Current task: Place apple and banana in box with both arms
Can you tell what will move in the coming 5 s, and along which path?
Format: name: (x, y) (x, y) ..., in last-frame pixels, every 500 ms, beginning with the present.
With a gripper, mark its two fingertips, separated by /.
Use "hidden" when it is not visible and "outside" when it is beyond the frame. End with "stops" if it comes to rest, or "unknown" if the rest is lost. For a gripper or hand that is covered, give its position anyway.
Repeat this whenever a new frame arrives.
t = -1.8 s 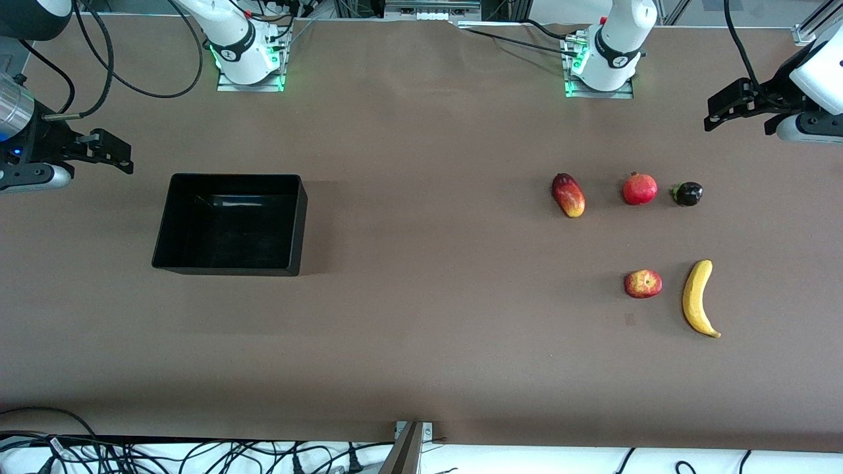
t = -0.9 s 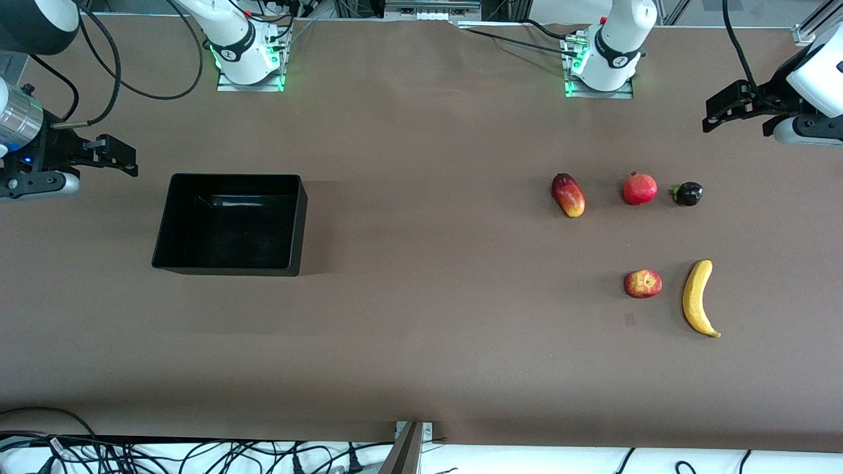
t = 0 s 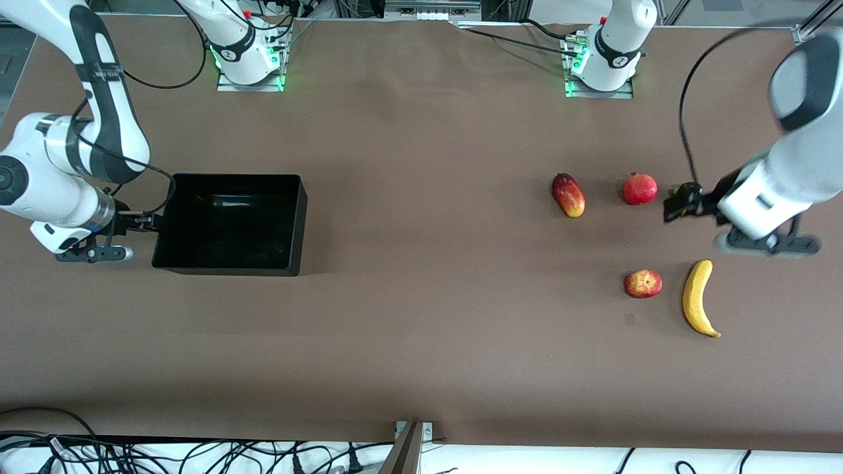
black box: (230, 224) (230, 224) (231, 226) (257, 235) (343, 237) (426, 227) (474, 224) stops
red-yellow apple: (643, 283) (643, 283) (643, 283) (643, 283) (643, 283) (643, 283) (643, 283) (589, 257) (513, 222) hidden hidden
robot's left gripper: (666, 218)/(714, 221) (653, 273)/(695, 276) (654, 300)/(695, 305) (641, 297)/(678, 302) (631, 291)/(668, 296) (627, 289)/(660, 293) (629, 294)/(653, 294) (571, 266)/(596, 263) (499, 232)/(523, 226) (463, 215)/(485, 209) (455, 218)/(477, 212)
robot's right gripper: (125, 231)/(164, 230) (150, 222)/(177, 222) (166, 219)/(168, 219) (188, 232)/(190, 232) (278, 229)/(279, 229) (367, 210)/(369, 210) (409, 212)/(411, 212) (408, 215)/(418, 215) (375, 223)/(413, 225) (252, 216)/(297, 222) (136, 183)/(180, 188)

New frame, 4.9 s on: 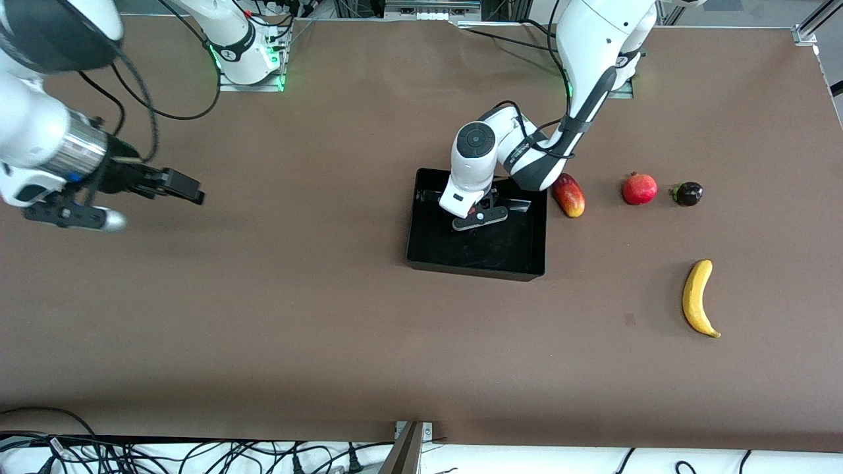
yellow banana: (697, 299) (697, 299) (697, 299) (697, 299) (697, 299) (697, 299) (697, 299) (642, 275) (570, 243) hidden hidden
robot's left gripper: (456, 217)/(478, 211) (455, 219)/(487, 211) (513, 243)/(552, 233) (631, 270)/(673, 272) (685, 298)/(726, 307) (685, 304)/(724, 314) (677, 302)/(706, 310) (683, 289)/(697, 292) (560, 263)/(575, 261) (509, 234)/(523, 231) (492, 222)/(505, 220)
robot's right gripper: (157, 194)/(201, 199) (108, 162)/(156, 166) (103, 161)/(153, 166) (94, 161)/(144, 166) (87, 160)/(139, 165) stops

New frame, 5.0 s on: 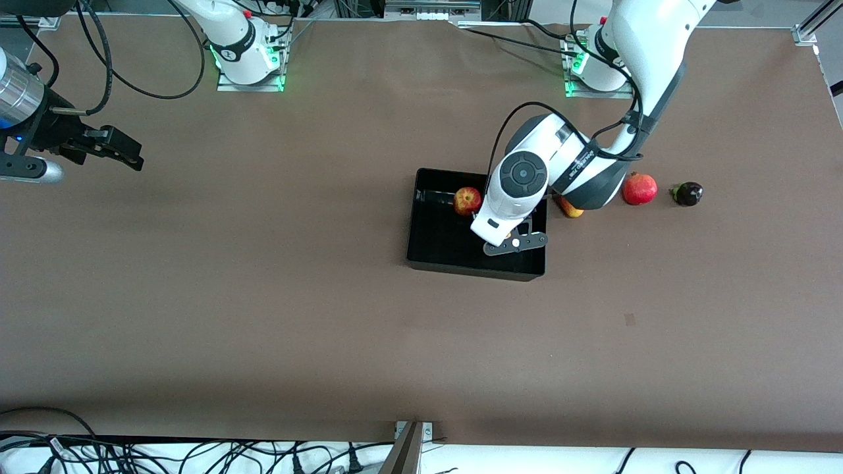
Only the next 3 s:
robot's left gripper: (491, 223)/(505, 220) (485, 227)/(498, 224) (484, 234)/(497, 232) (481, 238)/(501, 235) (493, 235)/(529, 227) (593, 194)/(639, 181) (713, 160)/(767, 152)

